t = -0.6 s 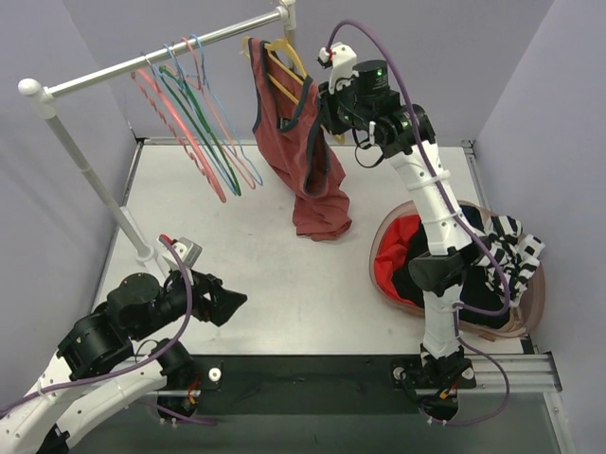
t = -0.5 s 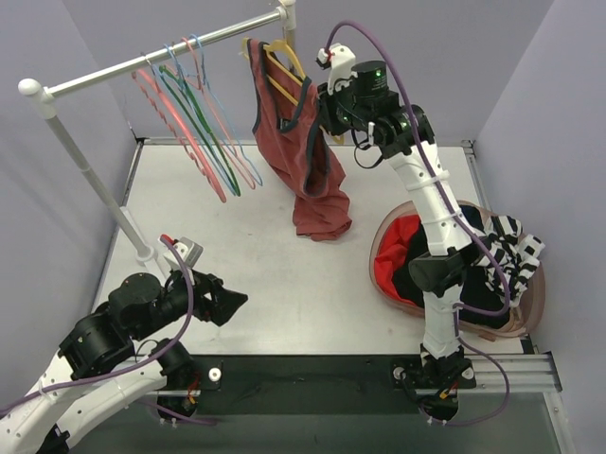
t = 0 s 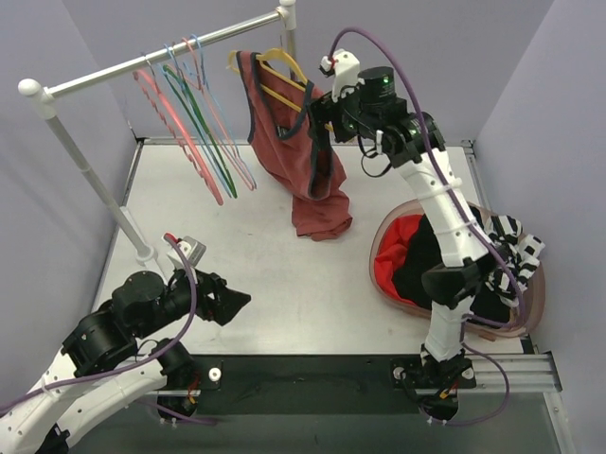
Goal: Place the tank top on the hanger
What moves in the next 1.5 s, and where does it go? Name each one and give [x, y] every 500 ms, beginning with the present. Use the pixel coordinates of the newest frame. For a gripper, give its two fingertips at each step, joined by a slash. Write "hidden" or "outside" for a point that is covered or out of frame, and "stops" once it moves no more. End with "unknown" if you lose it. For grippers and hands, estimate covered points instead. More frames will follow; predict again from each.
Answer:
robot's left gripper: [225, 282]/[250, 296] [209, 263]/[235, 276] [181, 256]/[208, 265] [175, 263]/[201, 270]
robot's right gripper: [309, 133]/[334, 117] [418, 138]/[461, 132] [477, 221]/[522, 238] [481, 255]/[528, 271]

